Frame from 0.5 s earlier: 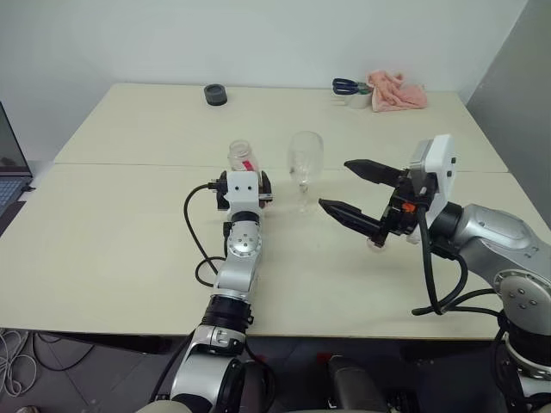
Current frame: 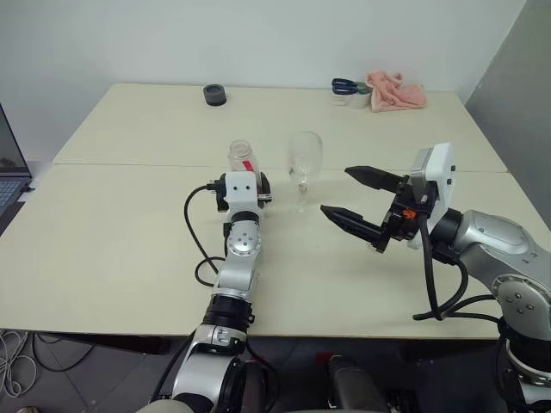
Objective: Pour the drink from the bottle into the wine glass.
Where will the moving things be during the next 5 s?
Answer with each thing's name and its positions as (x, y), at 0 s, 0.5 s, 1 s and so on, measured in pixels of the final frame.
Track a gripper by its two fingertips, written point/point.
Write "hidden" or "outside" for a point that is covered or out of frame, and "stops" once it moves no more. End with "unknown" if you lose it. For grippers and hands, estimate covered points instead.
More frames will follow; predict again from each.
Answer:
clear plastic drink bottle: (247, 176) (233, 172) (220, 168) (234, 144) (253, 118) (264, 115) (265, 111) (264, 107) (263, 103) (262, 99) (262, 95)
left gripper: (227, 172)/(263, 171) (215, 169)/(248, 169) (202, 166)/(234, 167) (219, 136)/(249, 145) (242, 104)/(268, 124) (267, 98)/(272, 125) (272, 96)/(268, 124) (273, 93)/(265, 121) (273, 90)/(262, 118) (272, 86)/(260, 114) (273, 81)/(259, 109)
right gripper: (320, 206)/(344, 170) (319, 202)/(344, 167) (318, 199)/(344, 163) (336, 186)/(365, 155) (347, 182)/(378, 155) (347, 183)/(380, 156) (347, 184)/(380, 157) (346, 184)/(379, 157) (345, 184)/(377, 157) stops

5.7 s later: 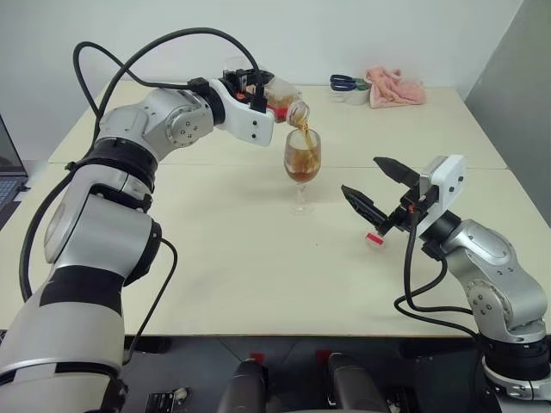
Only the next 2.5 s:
clear plastic drink bottle: (263, 90) (263, 90) (266, 84) (246, 87) (207, 121) (205, 170)
left gripper: (275, 75)/(260, 104) (275, 76)/(260, 104) (274, 67)/(266, 97) (242, 75)/(253, 96) (190, 122)/(222, 122) (189, 174)/(220, 168)
right gripper: (341, 186)/(374, 158) (341, 186)/(373, 158) (341, 187)/(372, 159) (334, 199)/(362, 166) (322, 223)/(345, 184) (319, 232)/(342, 196)

